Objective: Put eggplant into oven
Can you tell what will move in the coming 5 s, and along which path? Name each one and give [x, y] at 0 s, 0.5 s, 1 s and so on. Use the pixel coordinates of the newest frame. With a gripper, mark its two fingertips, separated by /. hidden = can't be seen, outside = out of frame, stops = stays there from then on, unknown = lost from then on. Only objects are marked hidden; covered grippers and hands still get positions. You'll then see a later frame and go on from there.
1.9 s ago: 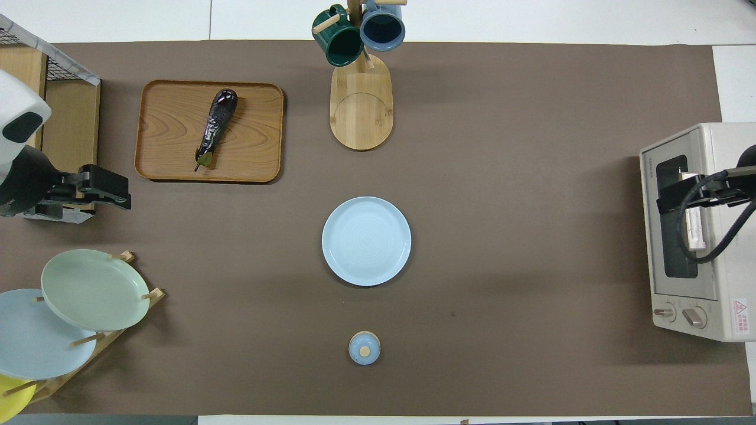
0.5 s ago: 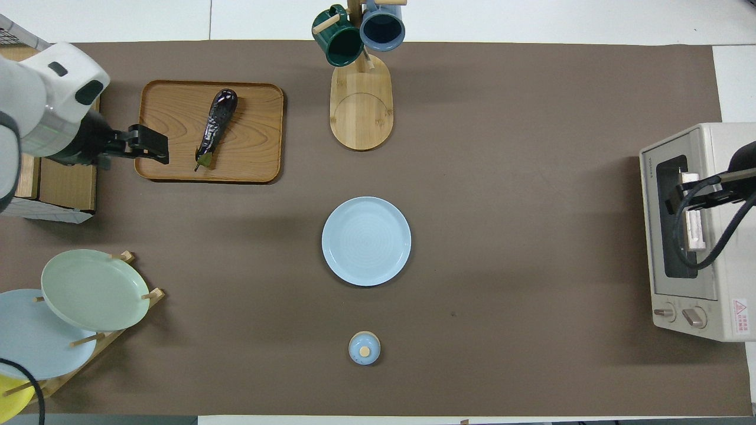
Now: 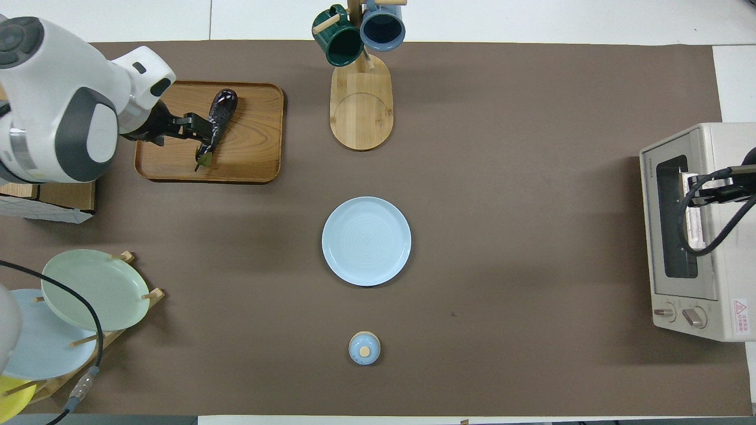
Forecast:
dark purple eggplant: [217, 125] [217, 125] [217, 125] [219, 126] [221, 124] [219, 120] [226, 137] [321, 206] [352, 230] [362, 238] [363, 240]
oven door with glass window: [678, 216] [678, 216] [678, 216] [677, 216] [661, 217] [630, 220] [617, 221] [613, 222] stops
robot's left gripper: [222, 138]/[181, 137] [233, 136]/[195, 130] [234, 140]/[195, 132] [234, 141]/[198, 134] [226, 140]/[210, 137] [219, 136]/[207, 133] [240, 165]/[224, 165] [330, 214]/[315, 214] [358, 243]/[344, 242] [365, 249]/[348, 248] [354, 233]/[310, 231]
robot's right gripper: [691, 195]/[691, 195] [697, 206]/[696, 205] [688, 209]/[687, 209] [686, 212]/[686, 212] [650, 213]/[650, 213] [596, 215]/[596, 214] [568, 217]/[568, 217] [565, 219]/[564, 219] [540, 223]/[540, 223] [533, 221]/[508, 220] [534, 219]/[491, 219]

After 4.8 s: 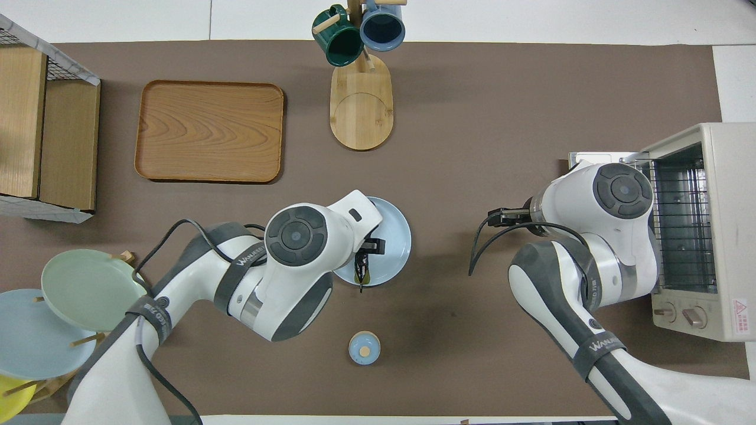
dark purple eggplant: [363, 240] [363, 240] hidden [363, 240] [363, 240] [361, 241] [379, 237] [425, 212] [511, 188] hidden hidden
light blue plate: [366, 241] [366, 241] [366, 241] [366, 241] [366, 241] [365, 242] [382, 239] [431, 214] [518, 192] hidden [653, 193]
robot's left gripper: [370, 244]/[329, 242] [270, 192]/[220, 194] [177, 167]/[123, 172] [131, 199]/[70, 202] [139, 211]/[77, 213] [129, 215]/[64, 217] [126, 207]/[61, 209] [126, 206]/[60, 209] [119, 205]/[53, 208] stops
robot's right gripper: [539, 223]/[497, 222] [500, 216]/[455, 218] [395, 216]/[348, 217] [341, 231]/[297, 232] [334, 244]/[304, 246] [323, 245]/[321, 245] [339, 243]/[337, 243] [384, 221]/[382, 221] [505, 198]/[503, 198] [570, 201]/[568, 202] [617, 217]/[616, 217]

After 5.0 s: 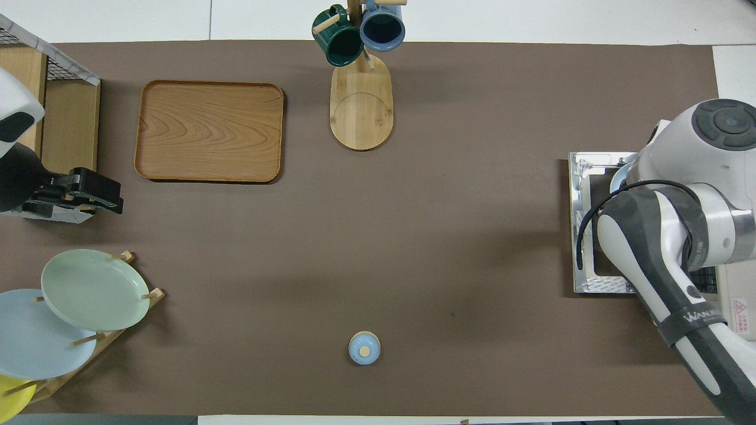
dark purple eggplant: hidden [664, 196] [665, 196] hidden hidden [680, 198] [680, 198] hidden hidden hidden hidden
light blue plate: [653, 192] [660, 200] [664, 204] hidden hidden [682, 210] [682, 210] hidden hidden hidden [703, 210]
oven door with glass window: [611, 222] [611, 222] [611, 222] [611, 222] [611, 222] [611, 222] [611, 222] [620, 221] [633, 219] [654, 217] [678, 216]
robot's right gripper: [616, 216]/[615, 217] [624, 225]/[623, 226] [628, 228]/[624, 230] [613, 214]/[592, 223] [547, 216]/[547, 216] [544, 221]/[544, 221] [561, 219]/[561, 219] [571, 218]/[570, 218] [621, 212]/[620, 213] [668, 213]/[668, 213] [693, 212]/[692, 212]

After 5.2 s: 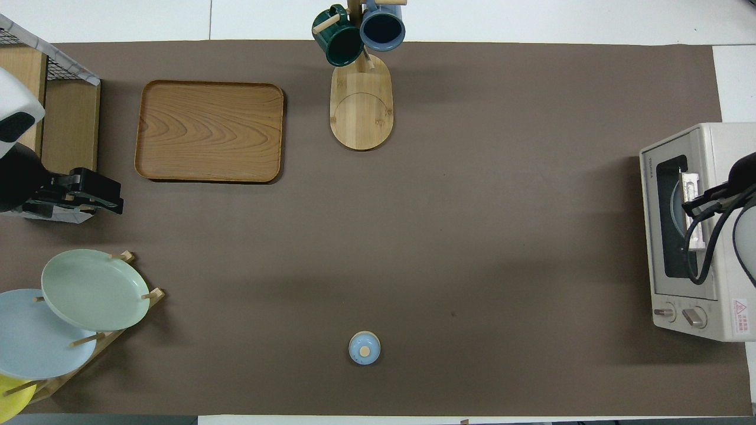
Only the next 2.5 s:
robot's right gripper: [699, 202]/[682, 209] [726, 180]/[668, 197] [726, 181]/[668, 197] [732, 187]/[673, 200] [741, 187]/[680, 196] [740, 181]/[678, 187]

